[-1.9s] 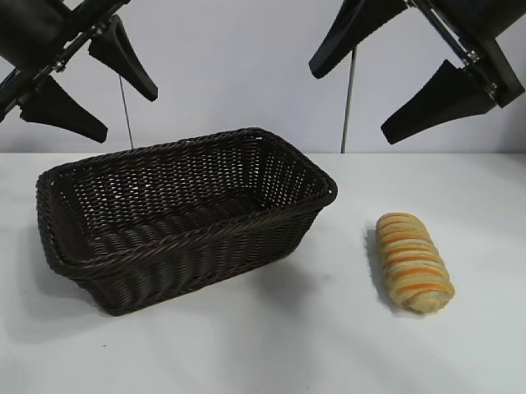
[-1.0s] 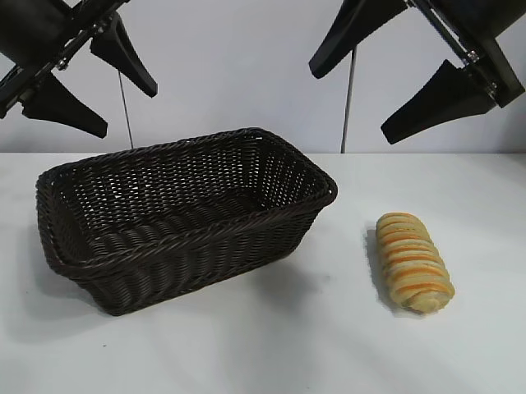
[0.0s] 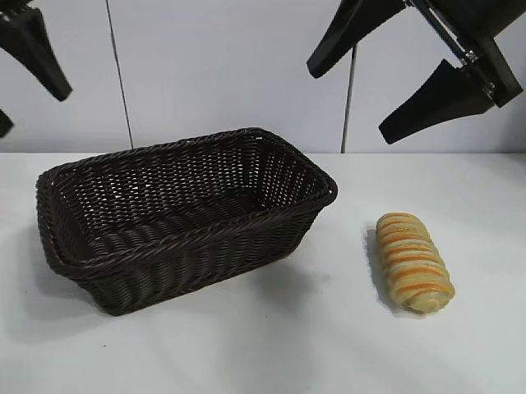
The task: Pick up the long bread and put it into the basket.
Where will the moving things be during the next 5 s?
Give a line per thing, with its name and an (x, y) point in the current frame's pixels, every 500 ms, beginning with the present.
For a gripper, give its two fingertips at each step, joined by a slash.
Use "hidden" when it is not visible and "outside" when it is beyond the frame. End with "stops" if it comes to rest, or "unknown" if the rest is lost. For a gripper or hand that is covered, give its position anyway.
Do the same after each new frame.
dark wicker basket: (184, 217) (184, 217) (184, 217) (184, 217) (183, 205) (176, 173) (165, 152) (167, 167) (169, 185) (176, 196) (176, 202)
left gripper: (9, 129)/(67, 96) (12, 172)/(72, 141) (14, 215)/(77, 186) (24, 257)/(82, 231) (49, 247)/(89, 230) (47, 182)/(85, 168) (40, 159)/(75, 148) (46, 178)/(79, 168) (52, 202)/(85, 191) (58, 211)/(94, 201) (39, 166)/(84, 152)

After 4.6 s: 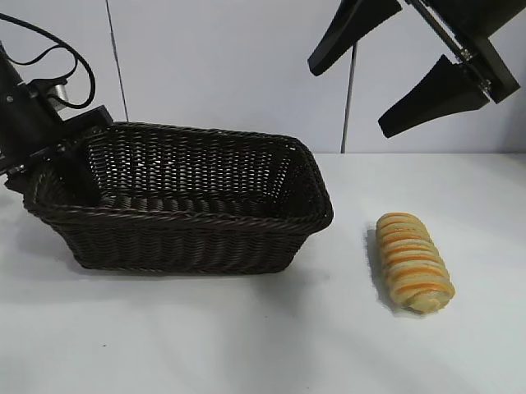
dark wicker basket: (178, 199) (175, 204) (172, 209) stops
left gripper: (59, 212)/(97, 202) (32, 148)/(79, 133) (4, 84)/(62, 64) outside outside outside outside outside outside outside outside
right gripper: (312, 68)/(383, 130) (312, 68)/(383, 130) (312, 68)/(383, 130) (314, 71)/(384, 131) (322, 82)/(394, 136) (325, 85)/(396, 137) (325, 86)/(396, 138) (325, 86)/(397, 139) (325, 86)/(397, 138) (325, 80)/(397, 132) (363, 5)/(436, 48)

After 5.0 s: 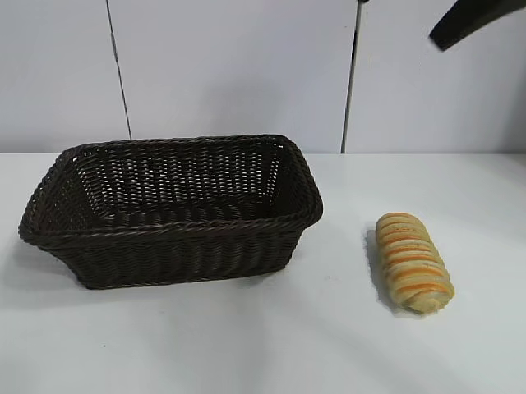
long striped bread: (413, 262) (413, 262) (413, 262) (413, 262) (413, 262) (413, 262) (425, 191) (437, 117) (449, 44) (364, 66) (270, 97)
right gripper: (362, 0)/(436, 43) (368, 64)/(441, 94) (373, 127)/(447, 144) (379, 191)/(453, 195) (377, 217)/(449, 220) (374, 240)/(445, 244) (389, 167)/(445, 171) (405, 89)/(445, 93) (420, 12)/(445, 15) (342, 37)/(363, 38) (255, 70)/(273, 69)

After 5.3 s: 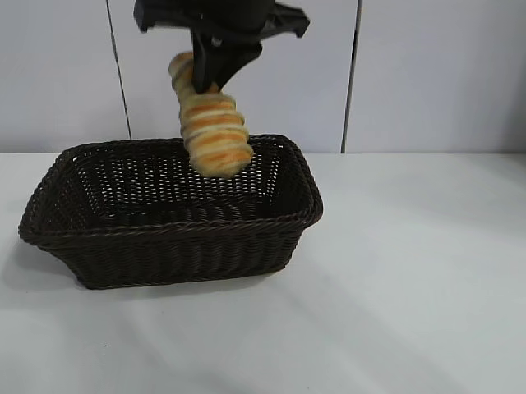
long striped bread: (210, 117) (210, 138) (209, 160) (208, 176) stops
right gripper: (200, 92)/(216, 89) (185, 90)/(222, 88) (171, 87)/(227, 88) (159, 85)/(232, 88) outside outside outside outside outside outside outside

